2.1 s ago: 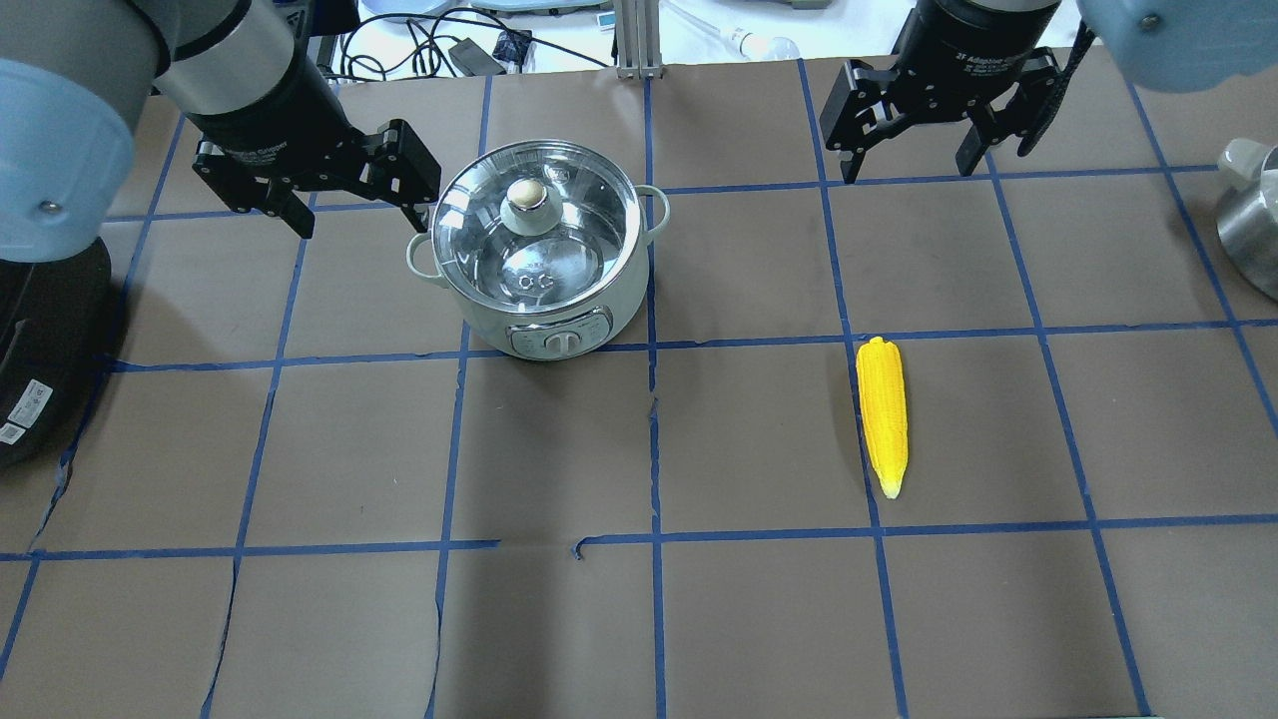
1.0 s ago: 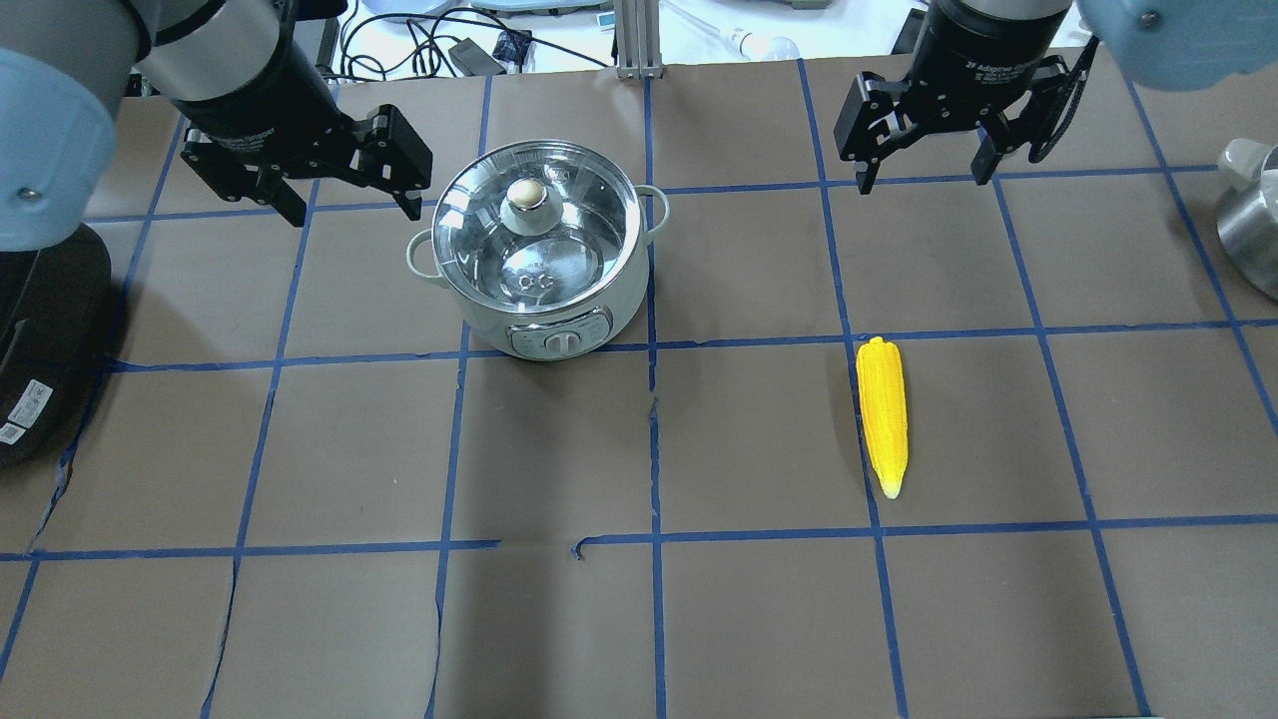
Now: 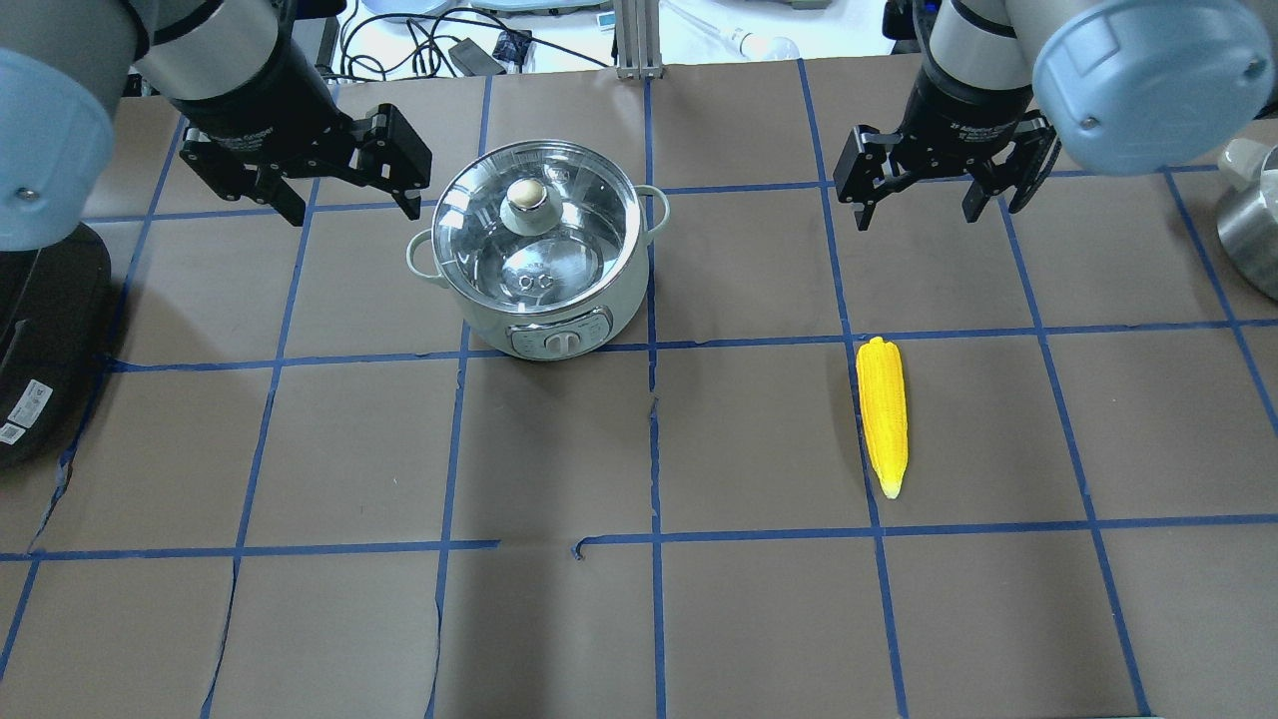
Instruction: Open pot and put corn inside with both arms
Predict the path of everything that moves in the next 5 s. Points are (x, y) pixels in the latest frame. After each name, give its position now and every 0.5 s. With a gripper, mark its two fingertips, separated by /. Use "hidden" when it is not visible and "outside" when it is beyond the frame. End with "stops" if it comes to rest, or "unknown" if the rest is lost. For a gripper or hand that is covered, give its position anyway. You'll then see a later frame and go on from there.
yellow corn cob: (883, 415) (883, 415) (883, 415) (882, 416) (881, 417) (881, 405) (884, 357) (879, 268) (851, 220) (743, 213) (608, 212)
glass pot lid: (537, 226) (537, 226) (537, 226) (537, 226) (537, 226) (537, 226) (537, 226) (537, 226) (521, 204) (421, 207) (311, 233)
robot's left gripper: (307, 217)/(412, 210) (308, 218)/(413, 211) (309, 220)/(413, 213) (313, 225)/(417, 217) (356, 202)/(449, 192) (432, 192)/(512, 176) (483, 196)/(559, 183) (506, 201)/(550, 194) (499, 175)/(541, 168) (402, 157)/(444, 151) (273, 201)/(313, 202)
robot's right gripper: (863, 222)/(962, 216) (866, 243)/(960, 240) (851, 341)/(931, 341) (842, 391)/(916, 394) (843, 391)/(907, 394) (860, 389)/(888, 390) (860, 335)/(888, 336) (861, 237)/(892, 237) (822, 190)/(853, 189) (756, 183)/(788, 182) (583, 178)/(613, 180)

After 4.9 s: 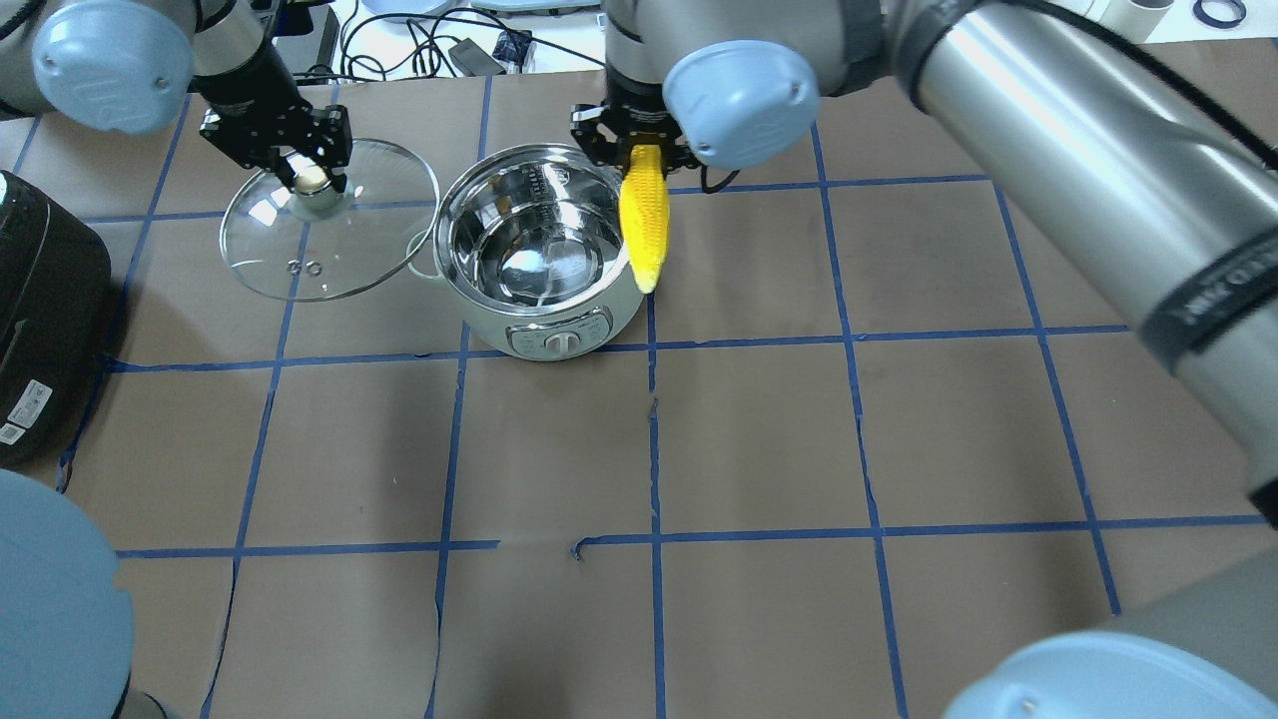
yellow corn cob: (645, 212) (535, 216) (531, 246) (539, 246) stops
glass pot lid: (329, 220) (276, 268) (276, 328) (287, 342) (296, 352) stops
robot's left gripper: (303, 185)/(344, 183) (243, 236)/(279, 241) (246, 300)/(280, 305) (261, 323)/(295, 329) (234, 304)/(297, 318) (248, 241)/(321, 254) (300, 211)/(392, 216) (277, 213)/(381, 214) (273, 218)/(378, 218) stops
robot's right gripper: (633, 179)/(664, 180) (525, 182)/(554, 186) (527, 214)/(553, 218) (525, 227)/(557, 232) (499, 204)/(573, 214) (557, 157)/(641, 164) (741, 115)/(841, 113) (827, 184)/(934, 177) (823, 196)/(928, 188) stops

